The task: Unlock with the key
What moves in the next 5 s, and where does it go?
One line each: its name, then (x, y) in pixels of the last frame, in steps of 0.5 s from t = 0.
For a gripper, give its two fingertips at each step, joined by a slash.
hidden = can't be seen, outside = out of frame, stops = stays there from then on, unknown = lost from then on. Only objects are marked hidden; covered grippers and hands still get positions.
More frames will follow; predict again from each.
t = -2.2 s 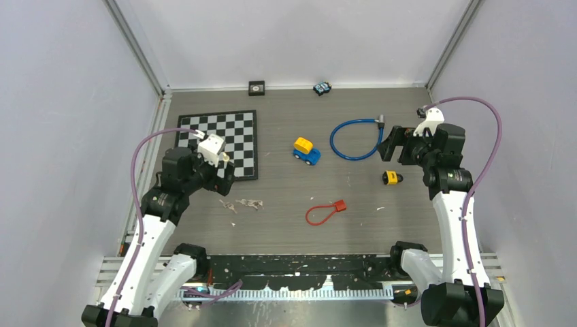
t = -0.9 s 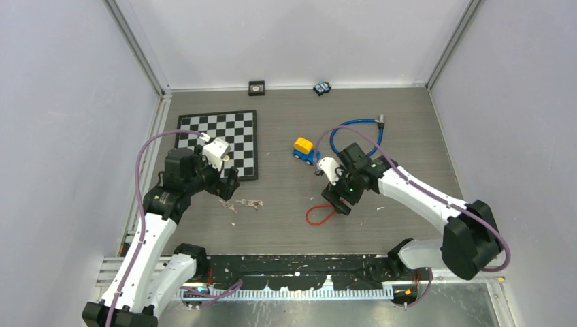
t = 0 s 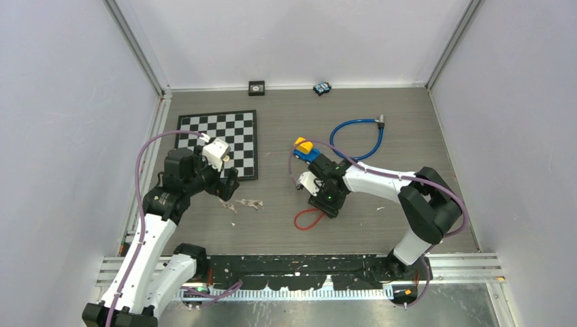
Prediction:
red cable padlock: (314, 216) (303, 211) stops
small silver key: (259, 204) (259, 204) hidden hidden hidden (259, 204) hidden (289, 181) stops
robot's left gripper: (216, 168)/(238, 183) (218, 171)/(239, 189) (248, 191)/(256, 210) (258, 196)/(262, 206) (259, 201)/(260, 204) (262, 197)/(262, 198) (276, 180)/(277, 180) (289, 177)/(289, 177) stops
robot's right gripper: (331, 216)/(335, 207) (313, 205)/(318, 197) (334, 193)/(345, 180) (343, 189)/(354, 178) (343, 190)/(354, 179) (341, 190)/(353, 179) (313, 166)/(321, 154) (295, 186)/(298, 174) (293, 189)/(294, 182) (296, 186)/(296, 184) (299, 187)/(299, 180)

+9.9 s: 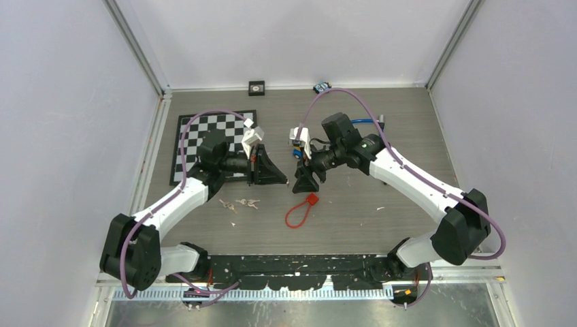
robot's right gripper: (293, 191)/(295, 177) (286, 192)/(286, 181) (288, 188)/(288, 187) (291, 187)/(291, 187) (297, 184)/(297, 184) stops

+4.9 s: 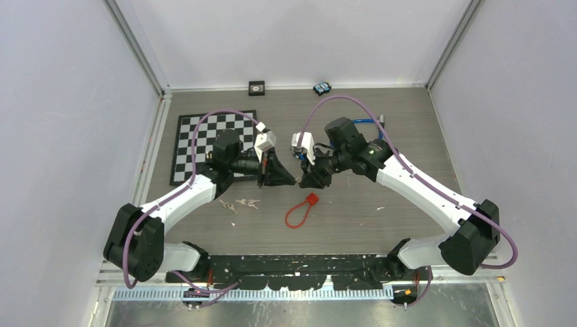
robot's left gripper: (295, 181)/(295, 181) (295, 181)/(295, 181) (294, 181)/(294, 181) (295, 175)/(294, 182) (304, 173)/(303, 181) (305, 175)/(305, 179) stops
robot's right gripper: (300, 186)/(301, 182) (302, 184)/(302, 183) (305, 183)/(305, 183) (307, 184)/(307, 183) (306, 182)/(306, 182) (305, 182)/(305, 181) (306, 182)/(306, 182) (308, 184)/(311, 174) (306, 185)/(308, 177) (306, 184)/(306, 183) (306, 184)/(306, 184)

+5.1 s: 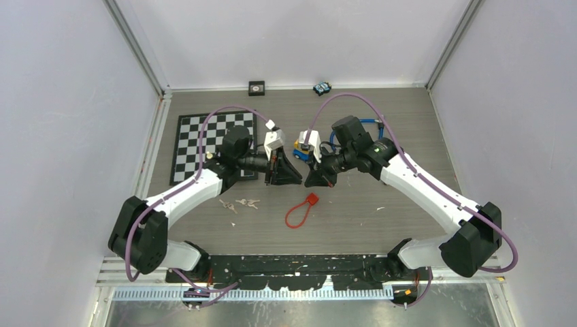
red cable padlock: (302, 210) (302, 210) (302, 210) (302, 210) (302, 210) (302, 210) (303, 211) (306, 211) (310, 211) (323, 211) (323, 211)
small silver key: (303, 184) (303, 184) (304, 184) (304, 184) (303, 186) (296, 186) (283, 183) (276, 187) (270, 190) stops
robot's left gripper: (302, 177)/(302, 180) (303, 175)/(303, 181) (304, 176)/(304, 181) (305, 179)/(305, 181) (305, 180)/(305, 180) (300, 182)/(300, 182) (282, 178)/(282, 179) (271, 184)/(271, 184) stops
robot's right gripper: (306, 184)/(306, 184) (306, 183)/(306, 183) (306, 183)/(306, 183) (306, 183)/(306, 183) (306, 183)/(306, 183) (307, 187)/(311, 175) (312, 185)/(322, 170) (308, 202)/(317, 190) (310, 200)/(313, 192) (326, 202)/(323, 185) (332, 197)/(335, 180)

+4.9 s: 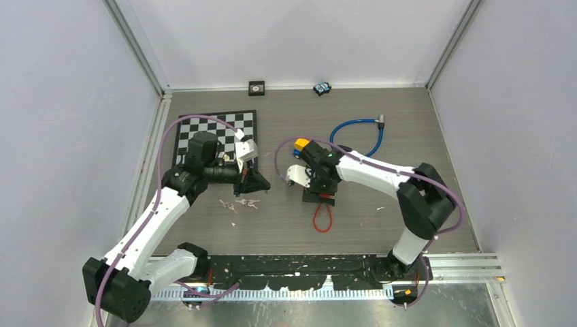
red cable padlock: (323, 211) (323, 211) (321, 218) (319, 223) (318, 224) (316, 225) (315, 225) (315, 225) (316, 224) (320, 219) (325, 214)
robot's right gripper: (327, 203)/(329, 183) (340, 191)/(343, 184) (324, 195)/(327, 189) (313, 199)/(317, 190) (325, 206)/(328, 199) (311, 211)/(314, 203) (326, 202)/(333, 187) (319, 210)/(327, 193) (318, 226)/(322, 210) (329, 215)/(332, 200) (326, 211)/(331, 192)

